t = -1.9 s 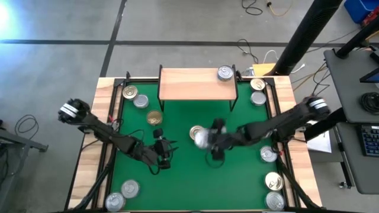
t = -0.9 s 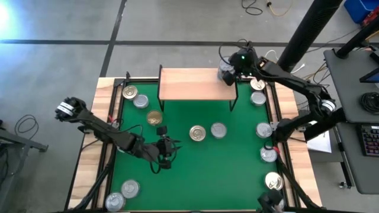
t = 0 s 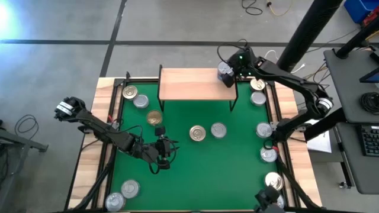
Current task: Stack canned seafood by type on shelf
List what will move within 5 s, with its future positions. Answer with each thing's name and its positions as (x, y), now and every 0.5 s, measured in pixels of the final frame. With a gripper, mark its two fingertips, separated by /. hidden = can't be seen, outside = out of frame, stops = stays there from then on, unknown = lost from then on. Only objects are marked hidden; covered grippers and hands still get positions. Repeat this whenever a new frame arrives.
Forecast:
silver-top can with blue label: (225, 69) (222, 74) (208, 82) (208, 82) (207, 83) (207, 83) (208, 84) (207, 85) stops
silver-top can with blue label: (225, 73) (221, 78) (207, 90) stops
robot's left gripper: (179, 143)/(180, 147) (178, 143)/(179, 147) (178, 143)/(179, 147) (183, 134)/(183, 138) (188, 100)/(189, 103) (190, 75)/(191, 79) (204, 77)/(204, 80) (208, 78)/(207, 81) (207, 82)/(207, 85) stops
robot's right gripper: (222, 74)/(230, 65) (217, 81)/(224, 72) (206, 89)/(210, 77) (207, 92)/(207, 79) (208, 90)/(205, 77) (210, 88)/(205, 76) (212, 90)/(205, 79) (211, 92)/(205, 81) (211, 91)/(205, 80) (213, 93)/(206, 82) (211, 95)/(204, 84)

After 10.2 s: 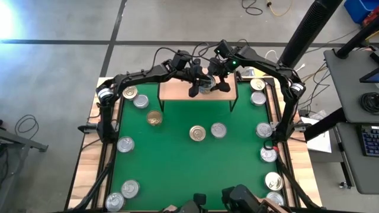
silver-top can with blue label: (207, 83) (207, 83) (207, 83) (206, 83) (205, 83) (205, 83) (208, 81) (213, 78) (218, 74) (223, 71) (225, 70)
silver-top can with blue label: (205, 86) (205, 86) (205, 86) (205, 87) (205, 87) (205, 87) (208, 85) (212, 81) (217, 78) (222, 74) (224, 73)
robot's left gripper: (209, 83)/(209, 86) (209, 83)/(209, 86) (209, 83)/(209, 86) (209, 80)/(209, 84) (202, 76)/(201, 83) (189, 93)/(186, 100) (181, 95)/(179, 103) (179, 96)/(178, 104) (178, 100)/(177, 108) (178, 100)/(177, 108) (181, 110)/(181, 116)
robot's right gripper: (212, 89)/(208, 77) (214, 89)/(212, 77) (215, 87)/(214, 74) (217, 76)/(217, 63) (206, 76)/(206, 63) (203, 78)/(203, 71) (203, 84)/(203, 81) (210, 79)/(210, 78) (220, 71)/(220, 69) (224, 70)/(224, 69) (225, 69)/(225, 68)

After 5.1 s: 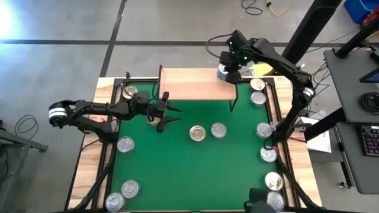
gold-top can: (198, 133) (198, 133) (198, 133) (198, 138) (198, 150) (199, 153) stops
robot's left gripper: (182, 112)/(181, 119) (180, 140)/(179, 147) (176, 162)/(175, 170) (181, 170)/(180, 178) (180, 173)/(180, 181) (182, 170)/(181, 178) (185, 151)/(186, 165) (188, 149)/(189, 163) (191, 147)/(191, 162) (197, 149)/(195, 164) (200, 149)/(198, 164)
robot's right gripper: (223, 71)/(223, 70) (209, 113)/(209, 112) (203, 143)/(203, 143) (193, 132)/(193, 132) (191, 151)/(191, 151) (207, 168)/(207, 168) (211, 165)/(211, 165) (208, 158)/(208, 157) (211, 156)/(211, 156) (204, 153)/(204, 153) (205, 151)/(205, 151)

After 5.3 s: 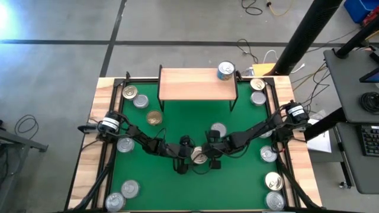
gold-top can: (200, 155) (197, 156) (190, 148) (184, 112) (184, 89) (187, 84) (189, 85) (182, 81) (179, 79) stops
robot's left gripper: (200, 149)/(199, 164) (202, 149)/(202, 165) (194, 140)/(193, 156) (187, 105)/(188, 120) (187, 79)/(190, 94) (191, 79)/(191, 93) (184, 80)/(184, 93) (178, 77)/(178, 91) (176, 64)/(179, 79) (177, 70)/(179, 78) (182, 73)/(182, 74)
robot's right gripper: (204, 150)/(204, 150) (202, 149)/(202, 149) (208, 144)/(208, 144) (188, 123)/(188, 123) (184, 82)/(184, 82) (188, 83)/(188, 83) (190, 85)/(190, 85) (183, 82)/(183, 82) (179, 70)/(179, 70) (199, 70)/(199, 70) (202, 78)/(202, 78)

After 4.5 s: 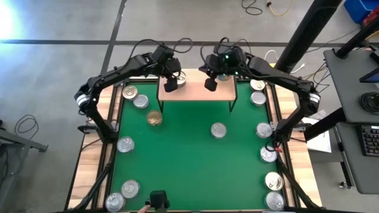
gold-top can: (178, 79) (178, 79) (175, 75) (172, 72) (169, 75) stops
robot's left gripper: (177, 70)/(179, 78) (182, 73)/(182, 74) (170, 62)/(171, 63) (170, 66)/(171, 67) (167, 67)/(167, 68) (169, 67)/(169, 68) (168, 118)/(167, 119) (148, 155)/(149, 157) (155, 185)/(155, 186) (175, 172)/(175, 174) (154, 137)/(154, 139)
robot's right gripper: (199, 70)/(199, 70) (202, 78)/(202, 78) (202, 81)/(202, 81) (203, 82)/(203, 82) (203, 82)/(203, 82) (201, 87)/(201, 87) (194, 113)/(194, 113) (200, 159)/(200, 159) (216, 173)/(216, 173) (251, 151)/(251, 151) (258, 149)/(258, 149)

